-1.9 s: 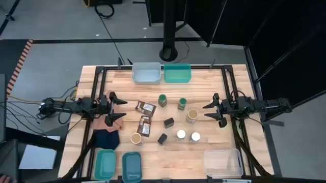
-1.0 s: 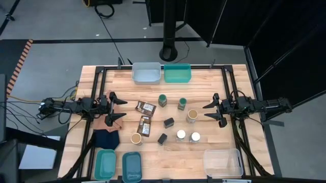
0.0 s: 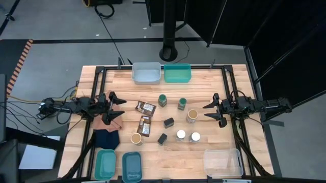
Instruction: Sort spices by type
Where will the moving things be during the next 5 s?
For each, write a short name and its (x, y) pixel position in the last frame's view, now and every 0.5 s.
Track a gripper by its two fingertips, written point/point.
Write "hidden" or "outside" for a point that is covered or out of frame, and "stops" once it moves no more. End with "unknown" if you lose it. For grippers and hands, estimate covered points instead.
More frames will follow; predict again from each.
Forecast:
robot's left gripper: (126, 102)/(124, 112) (123, 96)/(121, 105) (122, 91)/(119, 98) (112, 82)/(108, 88) (112, 82)/(108, 87) (107, 79)/(100, 83) (106, 74)/(104, 81) (111, 76)/(111, 84) stops
robot's right gripper: (204, 114)/(202, 108) (204, 114)/(202, 108) (203, 112)/(202, 105) (205, 110)/(203, 105) (207, 98)/(206, 95) (230, 79)/(228, 74) (206, 83)/(209, 75) (190, 110)/(191, 99) (189, 120)/(190, 106) (191, 121)/(192, 108) (191, 119)/(191, 110)

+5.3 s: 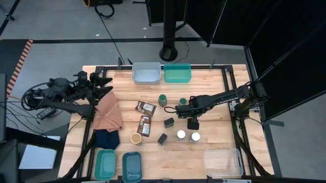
spice jar with tan lid: hidden (194, 113) (207, 130) hidden hidden hidden hidden hidden hidden hidden hidden
robot's right gripper: (191, 119)/(191, 110) (195, 117)/(197, 108) (209, 133)/(211, 124) (222, 155)/(224, 147) (224, 156)/(229, 147) (229, 157)/(233, 148) (233, 165)/(237, 155) (230, 164)/(234, 155) (232, 165)/(236, 155) (231, 166)/(236, 153) (223, 155)/(228, 142)

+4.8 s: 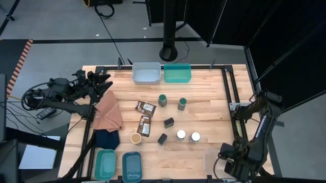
robot's left gripper: (111, 75)/(113, 82) (111, 75)/(113, 83) (128, 98)/(128, 108) (135, 122)/(133, 133) (130, 125)/(131, 138) (127, 131)/(127, 143) (129, 131)/(129, 142) (129, 128)/(129, 139) (130, 130)/(130, 141) (132, 130)/(131, 142) (134, 133)/(132, 145)
robot's right gripper: (229, 162)/(233, 149) (206, 136)/(211, 123) (194, 121)/(198, 108) (194, 120)/(197, 108) (193, 119)/(197, 107) (191, 118)/(195, 106) (186, 116)/(191, 104) (183, 111)/(188, 99) stops

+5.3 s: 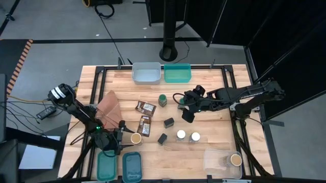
spice jar with tan lid: (137, 139) (137, 139) (138, 138) (139, 137) (143, 130) (147, 120) (148, 112) (149, 107) stops
robot's left gripper: (136, 134)/(134, 146) (140, 133)/(137, 145) (141, 134)/(139, 143) (142, 133)/(139, 142) (145, 124)/(144, 133) (147, 117)/(147, 126) (148, 104)/(148, 113) (148, 101)/(148, 111) stops
robot's right gripper: (180, 108)/(186, 97) (180, 108)/(185, 97) (179, 107)/(184, 97) (178, 107)/(182, 96) (172, 105)/(175, 93) (171, 107)/(173, 95) (159, 108)/(160, 95) (152, 111)/(152, 98) (150, 110)/(150, 96) stops

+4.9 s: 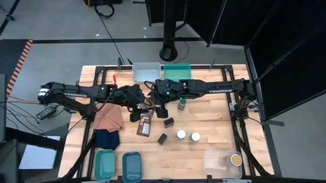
spice jar with tan lid: (148, 107) (149, 107) (149, 107) (150, 106) (159, 104) (177, 112) (198, 134) (210, 146) (219, 157) stops
robot's left gripper: (148, 100)/(149, 110) (149, 100)/(150, 109) (149, 99)/(150, 109) (149, 98)/(150, 109) (146, 98)/(146, 110) (144, 96)/(145, 108) (145, 95)/(145, 108) (147, 94)/(148, 107) (148, 92)/(149, 105) (148, 90)/(150, 103) (147, 86)/(149, 98)
robot's right gripper: (149, 109)/(148, 95) (149, 109)/(148, 96) (149, 107)/(149, 97) (151, 107)/(151, 96) (155, 107)/(155, 97) (179, 114)/(179, 103) (196, 137)/(198, 126) (209, 147)/(215, 137) (215, 155)/(222, 147) stops

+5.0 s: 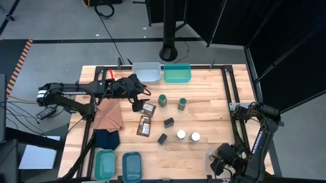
brown spice packet with white label: (146, 108) (146, 108) (146, 108) (146, 108) (146, 108) (146, 108) (146, 108) (147, 108) (149, 110) (144, 114) (141, 116)
robot's left gripper: (147, 86)/(149, 98) (146, 84)/(149, 96) (147, 83)/(150, 96) (148, 89)/(150, 101) (132, 86)/(140, 93) (131, 92)/(140, 99) (133, 100)/(141, 106) (139, 105)/(146, 110) (143, 108)/(144, 109) (142, 107)/(142, 107) (128, 120)/(128, 121)
robot's right gripper: (213, 155)/(221, 149) (212, 157)/(220, 150) (214, 159)/(223, 150) (211, 159)/(221, 149) (211, 151)/(221, 141) (211, 149)/(221, 139) (211, 148)/(221, 138) (211, 148)/(221, 138) (212, 148)/(221, 137) (211, 147)/(220, 136) (210, 146)/(219, 135)

